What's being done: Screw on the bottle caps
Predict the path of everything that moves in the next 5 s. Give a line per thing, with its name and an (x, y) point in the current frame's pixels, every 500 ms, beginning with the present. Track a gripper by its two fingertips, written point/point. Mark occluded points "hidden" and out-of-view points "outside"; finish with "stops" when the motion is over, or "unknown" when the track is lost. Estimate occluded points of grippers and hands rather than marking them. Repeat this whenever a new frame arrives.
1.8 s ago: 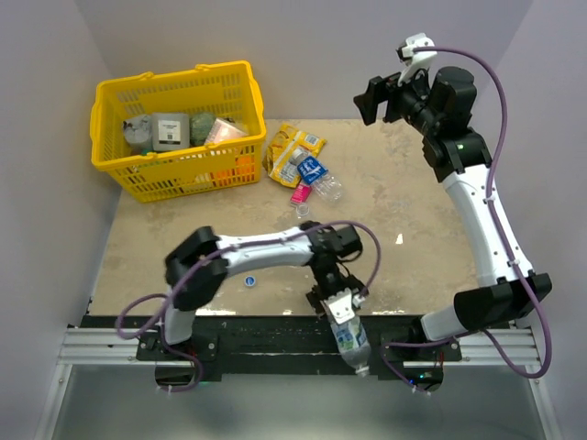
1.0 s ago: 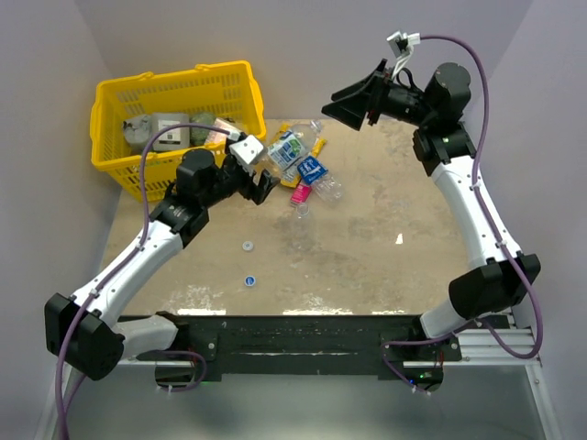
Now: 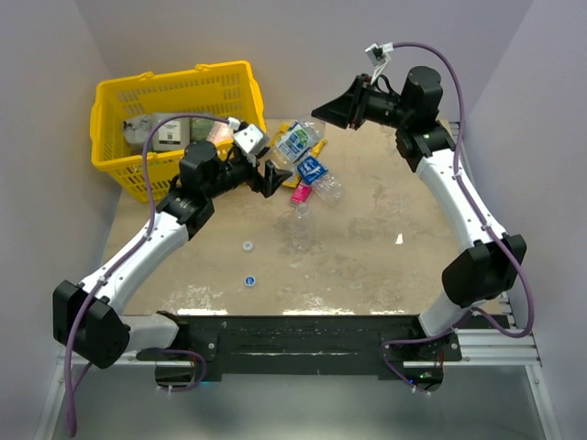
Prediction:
clear bottle with green-blue label: (294, 143) (285, 169) (283, 179) (278, 192) (274, 197) (267, 197) (210, 180) (135, 142) (120, 130) (126, 132) (130, 134)
robot's left gripper: (273, 151)/(292, 172) (276, 166)/(294, 194) (275, 174)/(291, 204) (275, 185)/(286, 217) (279, 192)/(287, 225) (279, 199)/(285, 221) (223, 191)/(238, 206) (137, 148)/(162, 148) (132, 136)/(157, 136) (139, 138)/(163, 139) (144, 141)/(167, 142)
robot's right gripper: (312, 113)/(316, 111) (282, 144)/(286, 135) (279, 154)/(281, 143) (271, 181)/(268, 168) (267, 183)/(265, 170) (266, 182)/(264, 170) (263, 157)/(266, 130) (243, 218)/(237, 199) (251, 236)/(244, 223) (249, 248)/(241, 237) (247, 248)/(240, 236)

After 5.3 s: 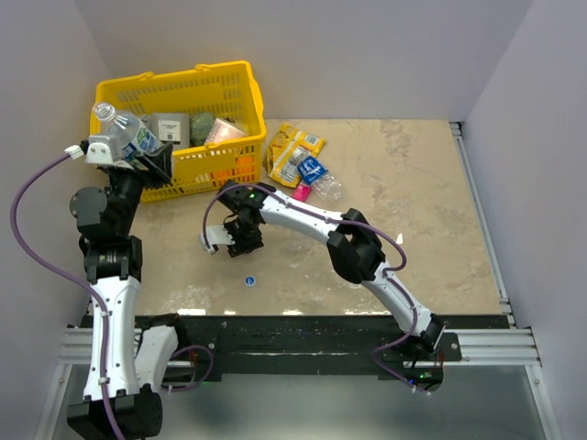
clear bottle with green-blue label: (132, 135) (135, 137) (138, 138) (144, 140) (148, 142) (151, 143) (152, 143) (153, 143) (166, 151) (211, 191) (235, 227)
robot's left gripper: (145, 142)/(169, 143) (148, 145)/(171, 146) (151, 146)/(174, 148) (157, 149)/(178, 151) (161, 150)/(183, 153) (164, 150)/(185, 154) (165, 151)/(186, 155) (166, 151)/(187, 155) (176, 156)/(195, 162) (213, 190)/(224, 206) (243, 228)/(249, 248)
robot's right gripper: (248, 252)/(241, 239) (250, 251)/(243, 241) (249, 251)/(244, 242) (248, 250)/(244, 243) (250, 250)/(249, 248) (252, 255)/(246, 243) (246, 252)/(240, 240) (247, 253)/(242, 242) (251, 251)/(248, 243) (253, 201)/(249, 189) (265, 215)/(261, 203)

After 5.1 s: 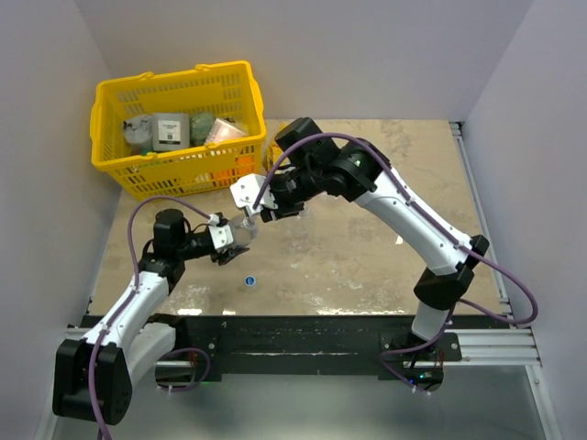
clear bottle with green-blue label: (238, 232) (239, 237) hidden hidden (234, 227) (232, 219) (236, 219) hidden hidden hidden hidden
robot's left gripper: (243, 227)/(249, 247) (246, 225)/(252, 245) (245, 221)/(252, 241) (245, 220)/(252, 240) (236, 216)/(247, 234) (224, 215)/(238, 229) (229, 216)/(243, 231) (239, 210)/(249, 227) (246, 215)/(250, 235) stops
robot's right gripper: (264, 216)/(259, 204) (254, 224)/(248, 214) (258, 225)/(251, 215) (258, 227)/(250, 217) (244, 218)/(242, 206) (237, 211)/(239, 202) (238, 211)/(243, 197) (265, 213)/(264, 181) (272, 228)/(255, 206) (266, 230)/(253, 215) (260, 226)/(252, 218)

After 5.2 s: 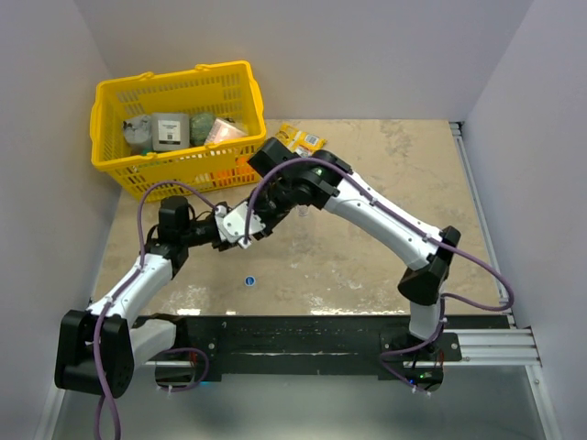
clear bottle with green-blue label: hidden (236, 214) (238, 212) hidden hidden hidden hidden (218, 205) (222, 203) (240, 221) (241, 227)
white bottle cap: hidden hidden (250, 198) hidden hidden hidden hidden (238, 202) hidden hidden hidden
robot's left gripper: (243, 214)/(249, 234) (229, 210)/(242, 225) (229, 204)/(242, 219) (245, 216)/(251, 236) (247, 222)/(251, 243) (247, 222)/(251, 243) (224, 206)/(236, 223) (204, 193)/(218, 207) (203, 189)/(216, 204) (240, 215)/(245, 235) (246, 223)/(249, 243)
robot's right gripper: (257, 221)/(249, 212) (240, 202)/(242, 193) (246, 200)/(253, 181) (273, 232)/(262, 208) (268, 234)/(256, 217) (264, 233)/(255, 222) (246, 210)/(246, 200) (241, 207)/(244, 200) (244, 212)/(253, 191) (268, 230)/(258, 204) (265, 236)/(253, 220)

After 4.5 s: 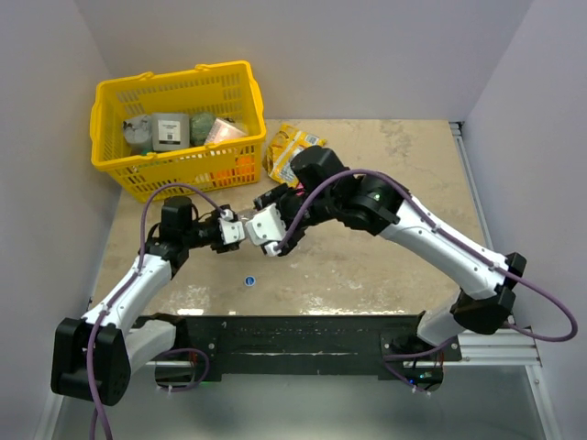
clear bottle with green-blue label: (241, 223) (241, 227) (240, 224) (239, 219) (237, 213) (235, 206) (232, 204) (249, 183) (315, 155) (381, 156) (381, 177)
robot's left gripper: (241, 216)/(246, 236) (246, 223)/(249, 243) (246, 224)/(249, 244) (241, 214)/(249, 233) (236, 206)/(246, 224) (235, 203)/(247, 219) (234, 203)/(247, 219) (226, 206)/(246, 230) (215, 206)/(237, 229) (217, 200)/(238, 223) (217, 200)/(239, 223)
robot's right gripper: (268, 232)/(256, 207) (265, 236)/(254, 219) (263, 230)/(256, 221) (250, 216)/(247, 206) (236, 206)/(237, 196) (240, 203)/(244, 189) (234, 196)/(238, 186) (238, 184)/(242, 174) (314, 126)/(322, 118) (388, 153)/(397, 149) (379, 162)/(388, 158)

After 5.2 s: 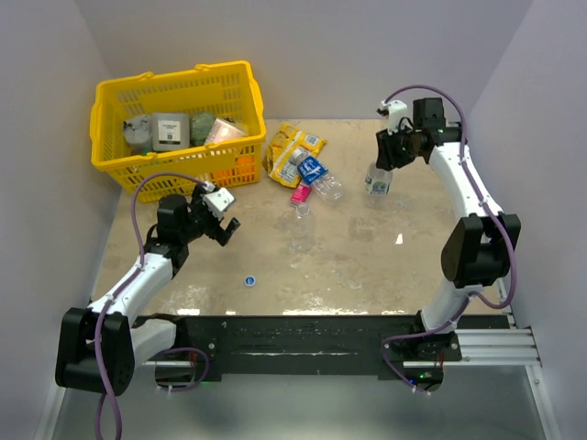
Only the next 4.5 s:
clear bottle with green-blue label: (379, 179) (379, 182) (379, 184) hidden hidden hidden (375, 192) stops
clear unlabeled bottle: (302, 227) (302, 227) (302, 227) (302, 227) (302, 227) (302, 227) (290, 218) (269, 207) (255, 202) (243, 189)
robot's left gripper: (217, 200)/(239, 223) (218, 200)/(239, 223) (218, 200)/(240, 223) (220, 199)/(242, 219) (218, 198)/(241, 218) (225, 199)/(247, 221) (251, 207)/(264, 231) (262, 202)/(271, 227) (268, 205)/(273, 225) (259, 206)/(266, 222)
robot's right gripper: (378, 166)/(387, 161) (377, 174)/(389, 167) (373, 174)/(393, 164) (310, 187)/(323, 160) (295, 212)/(303, 189) (297, 207)/(299, 200) (287, 195)/(289, 187) (267, 189)/(268, 181) (257, 187)/(259, 179) (254, 186)/(259, 168)

